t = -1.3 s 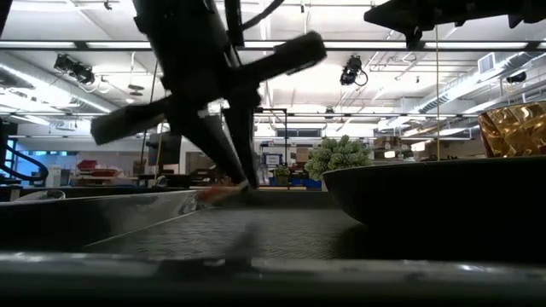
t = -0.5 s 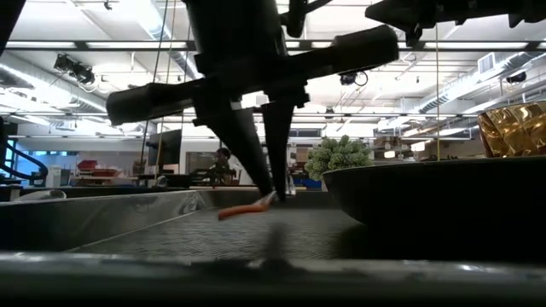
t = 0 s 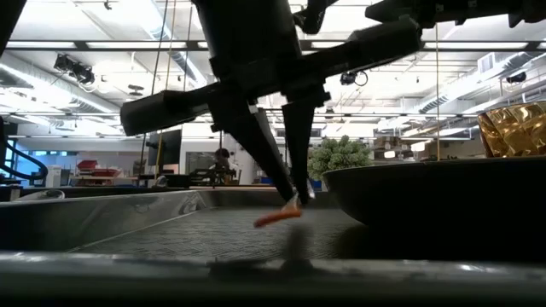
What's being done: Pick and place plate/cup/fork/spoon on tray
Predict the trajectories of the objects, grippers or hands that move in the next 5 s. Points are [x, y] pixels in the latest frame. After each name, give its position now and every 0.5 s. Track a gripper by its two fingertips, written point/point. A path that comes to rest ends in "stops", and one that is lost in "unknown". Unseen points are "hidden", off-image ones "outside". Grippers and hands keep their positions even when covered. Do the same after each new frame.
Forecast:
fork with orange handle: [288, 208] [290, 215] [292, 222] [293, 228] stops
spoon with wooden handle: [27, 199] [27, 199] [27, 199] [27, 199] [27, 199] [27, 199] [27, 199] [27, 199] [27, 199] [32, 200] [39, 201]
robot's left gripper: [297, 201]/[300, 200] [307, 214]/[311, 213] [291, 215]/[302, 212] [289, 213]/[303, 209] [273, 196]/[287, 193] [170, 118]/[184, 118] [44, 132]/[44, 132] [32, 163]/[48, 165] outside/[22, 171] outside outside

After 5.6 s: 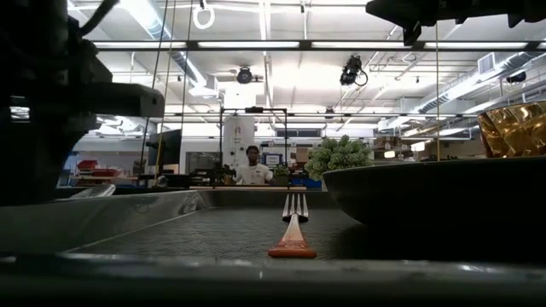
spoon with wooden handle: [46, 203] [61, 183] [157, 159] [208, 193] [202, 216] [195, 222] stops
robot's left gripper: [6, 218]/[26, 218] [54, 191]/[72, 191] [159, 168]/[174, 164] [212, 198]/[228, 192] [210, 216]/[228, 211] [198, 223]/[230, 215] [151, 190]/[187, 185] [175, 135]/[199, 131] [233, 88]/[237, 94] [259, 50]/[257, 60] [234, 46]/[231, 46]
robot's right gripper: [368, 9]/[368, 9] [368, 8]/[368, 8] [368, 6]/[368, 6] [369, 6]/[369, 7] [369, 4]/[369, 4] [369, 6]/[369, 7] [371, 5]/[371, 6] [366, 18]/[366, 18] [365, 21]/[365, 21] [415, 6]/[415, 6] [426, 18]/[425, 18]

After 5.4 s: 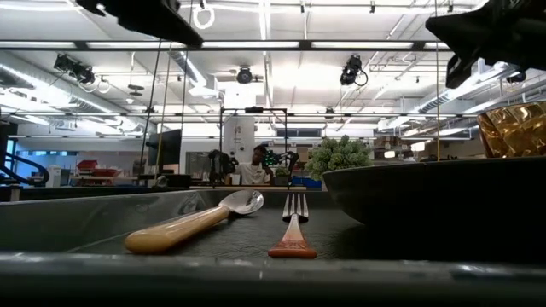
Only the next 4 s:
robot's left gripper: [205, 44]/[204, 44] [169, 28]/[169, 28] [129, 0]/[129, 0] [113, 11]/[113, 10] stops
robot's right gripper: [426, 26]/[426, 27] [428, 40]/[427, 40] [441, 12]/[440, 13] [424, 40]/[423, 41] stops

